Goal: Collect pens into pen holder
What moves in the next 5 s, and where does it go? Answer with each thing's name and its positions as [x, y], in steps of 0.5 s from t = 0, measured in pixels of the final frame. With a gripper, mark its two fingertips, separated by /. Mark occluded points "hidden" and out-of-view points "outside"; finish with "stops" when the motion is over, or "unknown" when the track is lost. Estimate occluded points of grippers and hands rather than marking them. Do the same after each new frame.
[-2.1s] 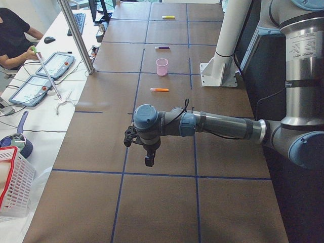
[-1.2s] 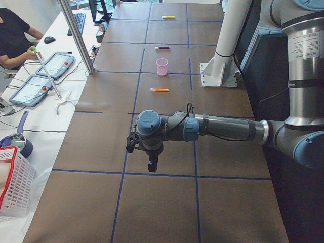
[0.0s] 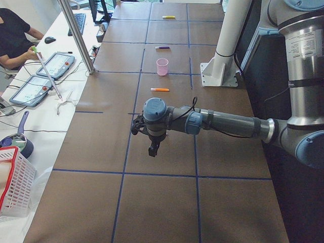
green highlighter pen: [158, 132] [158, 132] [158, 132] [158, 132] [158, 132] [158, 132] [158, 132] [158, 132] [158, 132] [157, 132] [155, 110]
robot's left gripper: [155, 153]/[161, 138] [151, 141]/[158, 128] [148, 135]/[155, 124] [151, 135]/[157, 124] [152, 136]/[157, 127] [153, 135]/[157, 127] [154, 135]/[158, 127] [154, 135]/[158, 128] [155, 135]/[158, 129] [156, 133]/[157, 131] [153, 119]/[154, 117]

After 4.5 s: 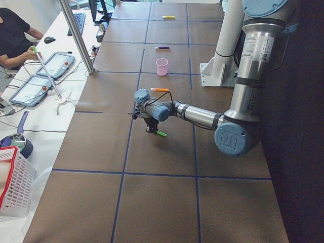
green highlighter pen: [157, 132] [155, 110] [153, 89] [156, 72] [158, 60] [158, 54] [159, 60] [160, 66] stops
robot's left gripper: [156, 133]/[157, 131] [153, 119]/[154, 117] [151, 87]/[152, 86] [156, 69]/[157, 67] [158, 60]/[159, 58] [157, 54]/[157, 53] [158, 56]/[158, 54] [159, 59]/[161, 51] [159, 58]/[163, 49] [156, 65]/[160, 56] [158, 71]/[162, 63]
robot's right gripper: [173, 1]/outside [173, 1]/outside [173, 1]/outside [173, 2]/outside [173, 2]/outside [173, 2]/outside [173, 3]/outside [173, 4]/[170, 0] [168, 8]/[167, 5] [165, 15]/[164, 11] [166, 17]/[165, 14]

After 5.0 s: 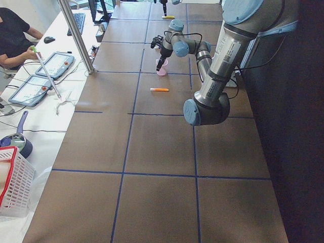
yellow highlighter pen: [169, 17] [169, 17] [169, 17] [168, 17] [168, 17] [166, 17] [162, 22] [157, 27] [153, 32] [156, 38] [159, 43]
robot's left gripper: [158, 71]/[162, 63] [158, 75]/[162, 67] [158, 77]/[162, 70] [158, 78]/[163, 71] [158, 77]/[163, 70] [159, 76]/[163, 69] [159, 78]/[164, 71] [161, 80]/[166, 73] stops
robot's right gripper: [166, 17]/[165, 14] [167, 19]/[167, 15] [168, 19]/[168, 17] [168, 19]/[168, 18] [168, 19]/[168, 18] [165, 18]/[165, 17] [159, 15]/[159, 14] [155, 24]/[154, 23] [152, 34]/[152, 34] [155, 44]/[155, 44] [160, 49]/[160, 49]

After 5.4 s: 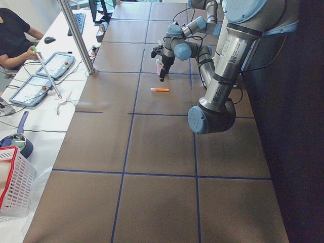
robot's left gripper: [162, 82]/[166, 74] [162, 81]/[167, 74] [162, 81]/[167, 74] [162, 83]/[166, 75] [164, 86]/[167, 78] [162, 90]/[163, 81] [159, 92]/[161, 84] [158, 92]/[160, 85] [158, 92]/[160, 86] [157, 93]/[159, 87] [158, 91]/[158, 89]
robot's right gripper: [161, 50]/[161, 50] [160, 52]/[160, 52] [160, 53]/[160, 53] [160, 51]/[161, 49] [160, 46]/[161, 45] [159, 43]/[160, 41] [156, 38]/[157, 34] [157, 30]/[157, 25] [159, 27]/[158, 22] [161, 24]/[160, 19] [161, 24]/[160, 19]

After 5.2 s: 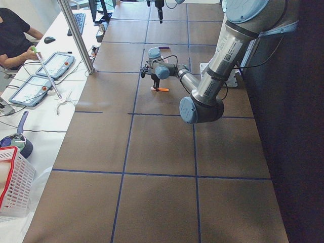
orange highlighter pen: [160, 89] [157, 74] [156, 63] [157, 61] [159, 58] [160, 60] [161, 65] stops
robot's left gripper: [158, 91]/[158, 89] [156, 81]/[157, 79] [154, 61]/[154, 59] [157, 52]/[157, 50] [157, 54]/[158, 52] [157, 58]/[158, 56] [158, 61]/[158, 56] [158, 62]/[160, 51] [158, 56]/[161, 46] [152, 70]/[156, 62] [152, 77]/[157, 70]
robot's right gripper: [161, 24]/[160, 19] [161, 24]/[160, 19] [161, 24]/[159, 19] [161, 25]/[159, 20] [160, 24]/[159, 19] [160, 24]/[159, 19] [161, 24]/[159, 20] [161, 25]/[159, 20] [160, 33]/[159, 28] [161, 41]/[160, 35] [159, 50]/[159, 44]

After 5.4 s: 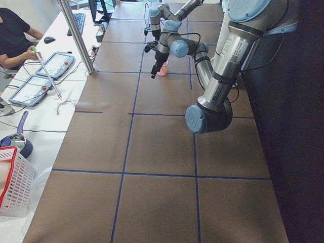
robot's left gripper: [153, 79]/[158, 72] [153, 79]/[158, 73] [153, 79]/[158, 73] [153, 79]/[158, 73] [153, 79]/[158, 73] [153, 79]/[158, 73] [153, 81]/[159, 75] [153, 90]/[159, 85] [152, 97]/[159, 91] stops
robot's right gripper: [158, 51]/[159, 46] [158, 50]/[159, 47] [159, 50]/[160, 46] [160, 50]/[161, 47] [161, 51]/[161, 48] [161, 50]/[161, 49] [161, 48]/[161, 47] [160, 48]/[160, 47] [158, 50]/[158, 49] [160, 50]/[160, 49] [159, 53]/[159, 52]

